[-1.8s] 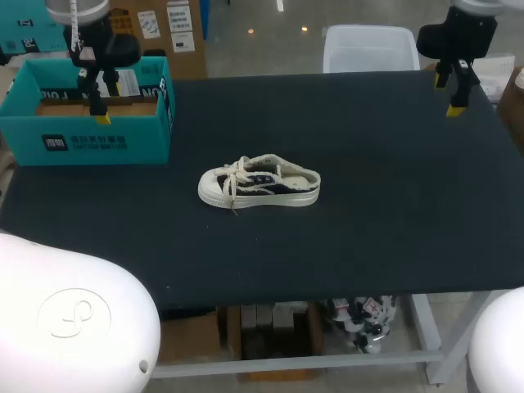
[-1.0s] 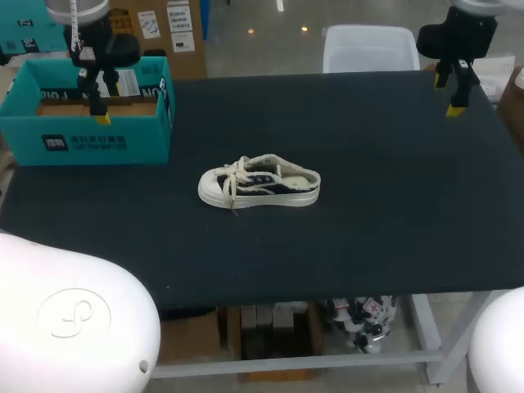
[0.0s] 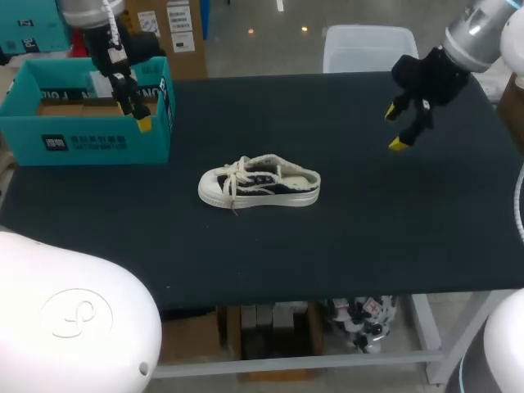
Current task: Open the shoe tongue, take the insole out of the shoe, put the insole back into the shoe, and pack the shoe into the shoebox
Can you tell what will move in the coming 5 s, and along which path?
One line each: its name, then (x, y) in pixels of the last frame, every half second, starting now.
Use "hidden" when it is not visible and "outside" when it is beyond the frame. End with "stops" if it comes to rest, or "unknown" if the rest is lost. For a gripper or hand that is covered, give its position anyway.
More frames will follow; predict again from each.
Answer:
robot's left gripper: (137, 115) (152, 125) (157, 125) (186, 131) (198, 138) (210, 143) (223, 145) (234, 150) (252, 156) (264, 158) (273, 169)
robot's right gripper: (393, 129) (361, 150) (359, 149) (339, 165) (321, 179) (310, 186) (306, 191) stops

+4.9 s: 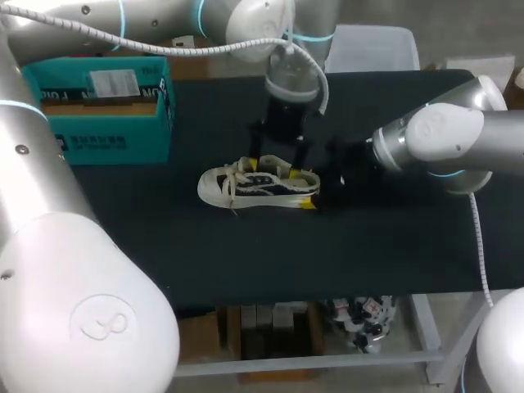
robot's left gripper: (273, 167) (273, 174) (266, 175) (250, 163) (225, 154) (201, 147) (229, 146) (258, 151) (262, 158) (270, 152) (263, 158)

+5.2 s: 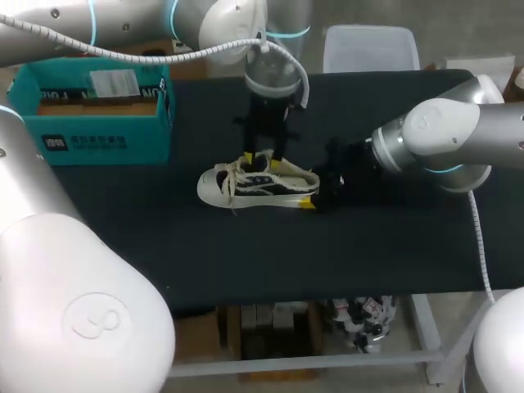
robot's left gripper: (262, 159) (240, 155) (211, 153) (225, 144) (249, 138) (260, 144) (262, 146) (266, 165) (263, 177) (268, 185) (270, 193)

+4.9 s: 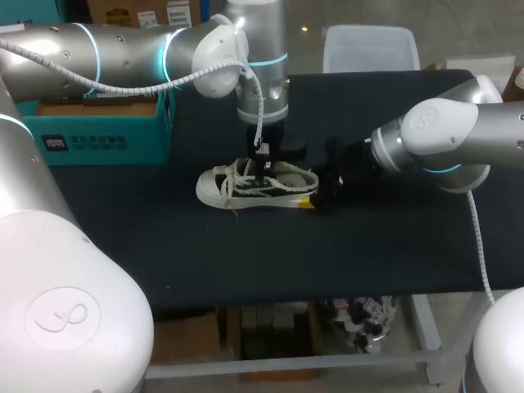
robot's left gripper: (270, 192) (270, 193) (268, 191) (268, 189) (267, 185) (268, 185) (269, 183) (270, 179) (269, 182) (273, 179) (276, 174)

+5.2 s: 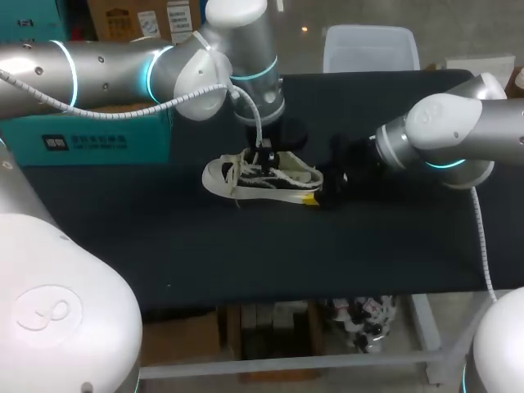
blue and white insole: (263, 178) (267, 175) (271, 164) (278, 147) (274, 133) (253, 128) (225, 132) (200, 139) (174, 146) (167, 150) (174, 151)
robot's left gripper: (277, 170) (284, 161) (279, 150) (285, 131) (281, 119) (252, 113) (220, 120) (197, 127) (173, 135) (167, 138) (174, 141)
robot's right gripper: (310, 187) (308, 189) (308, 189) (308, 189) (314, 188) (319, 153) (295, 139) (278, 144) (268, 150) (268, 154) (271, 153)

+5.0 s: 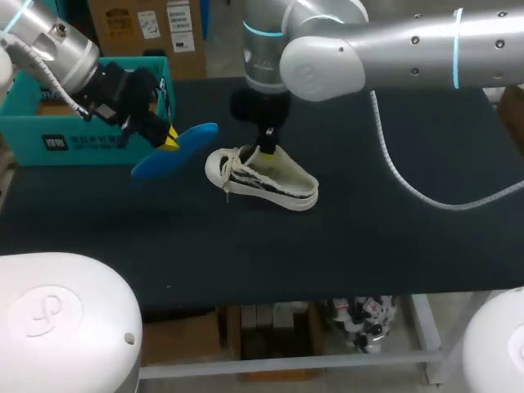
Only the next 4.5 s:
black and white canvas sneaker: (262, 177) (266, 178) (261, 184) (259, 191) stops
blue and white insole: (174, 151) (189, 141) (196, 137) (201, 137) (215, 159) (225, 170) (235, 181) (245, 192) (253, 197) (258, 200)
robot's left gripper: (174, 141) (187, 130) (196, 125) (198, 127) (203, 147) (210, 170) (222, 170) (233, 191) (241, 196) (245, 199)
robot's right gripper: (271, 153) (281, 157) (277, 164) (274, 168) (302, 166) (316, 160) (312, 151) (313, 172) (315, 186) (307, 194)

